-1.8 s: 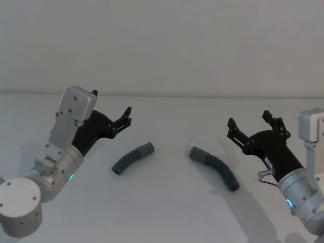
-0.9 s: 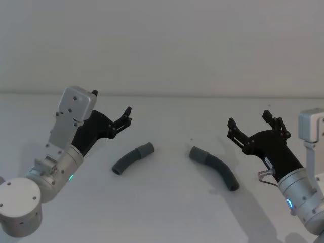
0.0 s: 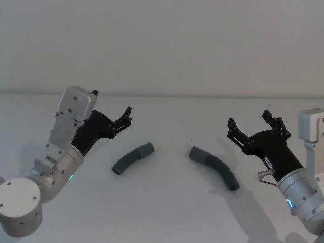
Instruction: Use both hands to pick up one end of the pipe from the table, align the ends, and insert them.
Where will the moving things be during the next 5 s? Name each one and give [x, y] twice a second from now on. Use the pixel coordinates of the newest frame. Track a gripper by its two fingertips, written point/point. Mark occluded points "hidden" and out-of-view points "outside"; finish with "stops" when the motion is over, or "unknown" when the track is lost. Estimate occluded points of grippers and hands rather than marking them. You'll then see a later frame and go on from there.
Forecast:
robot's left gripper: [97, 92]/[129, 110] [97, 92]/[129, 110] [106, 102]/[135, 122] [116, 111]/[142, 135] [120, 121]/[145, 144] [125, 129]/[149, 150] [124, 133]/[147, 155] [123, 135]/[145, 157] [125, 137]/[147, 158] [127, 139]/[148, 160] [128, 140]/[150, 161]

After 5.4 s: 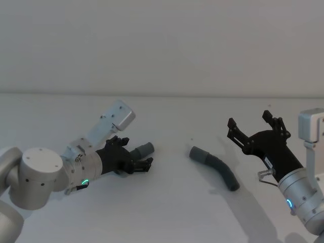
robot's left gripper: [128, 141]/[150, 161] [128, 142]/[151, 162] [133, 146]/[147, 158] [135, 149]/[143, 155] stops
robot's right gripper: [231, 119]/[265, 111] [231, 119]/[265, 111] [231, 119]/[265, 111] [231, 119]/[265, 111] [231, 119]/[265, 111] [223, 124]/[256, 113] [208, 145]/[238, 130] [207, 154]/[235, 139] [207, 161]/[234, 148] [207, 167]/[233, 155] [205, 169]/[231, 157]

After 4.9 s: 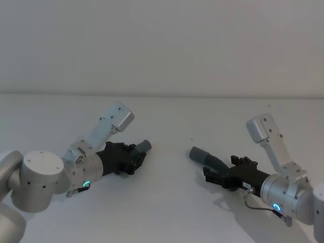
gray hose with white connector: [136, 154] [136, 154] [136, 154] [136, 154] [136, 154] [138, 146] [143, 132] [148, 128] [149, 133] [150, 139] [150, 145]
gray hose with wide socket: [217, 165] [217, 165] [217, 165] [216, 165] [216, 164] [216, 158] [218, 146] [224, 143] [228, 148] [228, 155] [227, 161]
robot's left gripper: [135, 149]/[143, 156] [135, 149]/[143, 156] [135, 149]/[143, 156] [135, 149]/[143, 156] [135, 149]/[143, 156] [139, 142]/[146, 149] [146, 123]/[153, 132] [155, 120]/[161, 130] [153, 127]/[158, 137] [151, 131]/[154, 143] [156, 139]/[158, 151]
robot's right gripper: [205, 169]/[232, 157] [204, 170]/[231, 159] [206, 170]/[229, 160] [213, 167]/[223, 163] [216, 166]/[221, 164] [215, 161]/[220, 159] [216, 147]/[220, 144] [223, 145]/[227, 141] [229, 150]/[232, 146] [230, 160]/[233, 155] [229, 165]/[231, 159]

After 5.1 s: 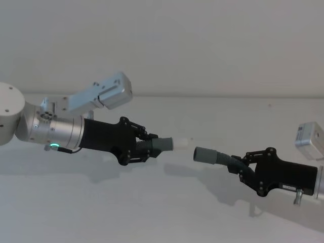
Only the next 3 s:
gray hose with wide socket: [227, 162] [227, 162] [226, 161] [226, 161] [225, 159] [224, 158] [222, 157]
robot's left gripper: [157, 141]/[159, 153] [158, 147]/[159, 159] [159, 148]/[160, 159] [160, 147]/[161, 159] stops
robot's right gripper: [229, 165]/[231, 159] [229, 166]/[231, 160] [229, 165]/[231, 159] [228, 164]/[230, 158] [227, 162]/[229, 156] [225, 161]/[227, 155] [223, 160]/[225, 154]

